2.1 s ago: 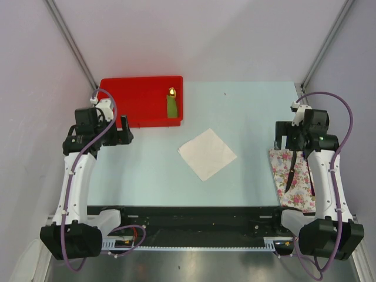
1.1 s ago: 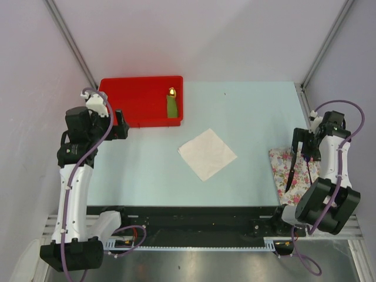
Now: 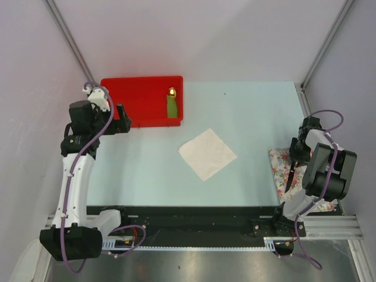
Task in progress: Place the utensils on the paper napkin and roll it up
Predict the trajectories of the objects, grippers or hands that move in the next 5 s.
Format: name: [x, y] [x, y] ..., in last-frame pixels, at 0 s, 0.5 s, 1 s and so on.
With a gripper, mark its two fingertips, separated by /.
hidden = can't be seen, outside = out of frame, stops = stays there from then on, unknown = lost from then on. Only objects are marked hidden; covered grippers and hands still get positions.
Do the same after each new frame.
robot's left gripper: [110, 122]/[130, 121] [113, 117]/[133, 116] [148, 111]/[164, 117] [208, 123]/[219, 132] [206, 121]/[218, 130] [221, 126]/[233, 133] [245, 146]/[257, 153] [249, 145]/[260, 151] [250, 145]/[261, 151] [248, 150]/[260, 155] [263, 153]/[274, 158]
robot's right gripper: [290, 164]/[296, 166] [292, 165]/[292, 165] [294, 163]/[294, 163] [293, 164]/[298, 166] [291, 168]/[294, 168] [293, 168]/[293, 168] [293, 167]/[297, 168] [290, 166]/[297, 168] [292, 161]/[297, 163] [295, 160]/[295, 161] [294, 157]/[294, 157]

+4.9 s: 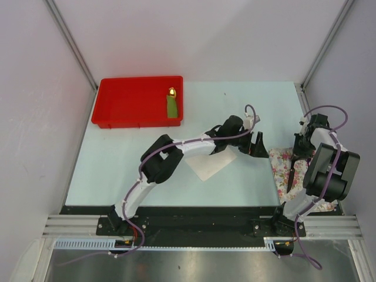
black knife: [291, 171] [289, 166] [286, 159] [282, 155] [273, 156] [245, 140] [216, 141] [204, 153] [205, 152] stops
robot's left gripper: [257, 152]/[269, 157] [274, 153]/[284, 159] [276, 153]/[285, 158] [282, 156]/[283, 157] [272, 158]/[272, 158] [243, 143]/[243, 143] [208, 141]/[208, 141] [203, 152]/[203, 152] stops
robot's right gripper: [294, 159]/[294, 159] [291, 156]/[292, 156] [289, 145]/[289, 145] [285, 142]/[285, 142] [275, 128]/[290, 134] [290, 116]/[308, 115] [250, 128]/[261, 117] [222, 151]/[229, 141] [212, 156]/[217, 149] [210, 156]/[212, 154] [209, 157]/[212, 154]

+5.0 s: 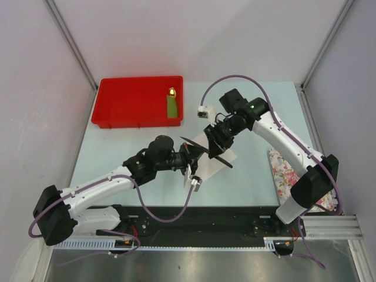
black knife: [207, 152] [207, 152] [214, 135] [212, 139] [209, 141] [209, 143] stops
robot's left gripper: [205, 150]/[205, 150] [206, 144]/[204, 152] [156, 106]/[173, 121] [152, 132]/[169, 136] [159, 135]/[173, 138] [161, 137]/[175, 141] [161, 137]/[175, 140] [162, 137]/[175, 140] [161, 133]/[175, 136] [150, 117]/[166, 124] [150, 128]/[165, 136]
robot's right gripper: [209, 157]/[212, 154] [211, 155]/[211, 155] [215, 140]/[215, 140] [213, 142]/[213, 142] [210, 144]/[210, 144] [210, 146]/[210, 146] [209, 148]/[211, 148] [208, 147]/[212, 147] [205, 140]/[220, 140] [247, 129]/[266, 127] [292, 163]/[308, 164]

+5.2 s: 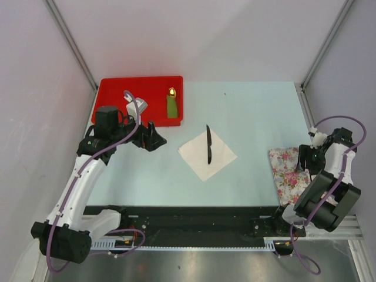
purple spoon: [310, 172] [310, 172] [310, 172] [310, 172] [309, 172] [305, 169] [295, 163] [297, 168] [298, 169] [297, 167] [295, 158]
robot's left gripper: [152, 132]/[166, 140] [155, 131]/[168, 139] [157, 132]/[169, 141] [158, 135]/[169, 144] [159, 135]/[170, 143] [161, 131]/[172, 139] [174, 131]/[184, 139] [190, 138]/[200, 146] [189, 138]/[199, 146] stops
robot's right gripper: [296, 171]/[309, 173] [302, 179]/[313, 180] [304, 182]/[312, 183] [305, 179]/[313, 179] [307, 180]/[310, 180] [305, 178]/[305, 178] [297, 170]/[297, 170] [298, 178]/[298, 178] [298, 176]/[300, 176] [297, 167]/[301, 168] [299, 163]/[299, 163]

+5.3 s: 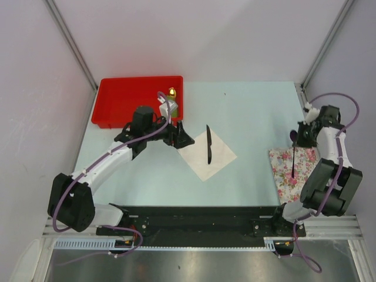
purple spoon: [293, 153] [230, 138] [206, 141] [204, 141] [205, 140] [206, 140] [207, 140] [207, 140] [206, 142] stops
robot's left gripper: [183, 135]/[194, 141] [167, 127]/[179, 131] [175, 138]/[182, 139] [192, 147]/[193, 147] [192, 149]/[192, 149] stops
robot's right gripper: [293, 145]/[293, 145] [221, 133]/[221, 133] [205, 133]/[205, 133] [204, 135]/[204, 135] [206, 133]/[206, 133] [207, 133]/[207, 133] [208, 133]/[208, 133] [207, 133]/[207, 133] [206, 136]/[206, 136] stops

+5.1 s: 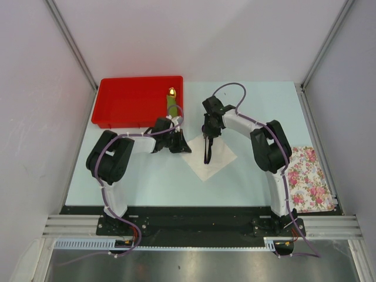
purple spoon: [206, 143] [206, 143] [206, 143] [206, 143] [205, 144] [204, 149] stops
robot's left gripper: [191, 151]/[191, 151] [186, 144]/[193, 147] [196, 172]/[195, 184] [202, 178]/[200, 183] [204, 179]/[204, 179] [205, 186]/[205, 186] [208, 180]/[208, 180] [208, 167]/[208, 167] [207, 161]/[207, 161] [206, 160]/[206, 160] [201, 159]/[202, 164]
robot's right gripper: [205, 137]/[209, 138] [207, 130]/[211, 130] [215, 137]/[228, 138] [221, 137]/[234, 139] [224, 135]/[237, 138] [224, 134]/[237, 138] [223, 135]/[235, 139] [222, 149]/[230, 153] [217, 159]/[220, 161] [214, 167]/[215, 167] [215, 172]/[215, 172]

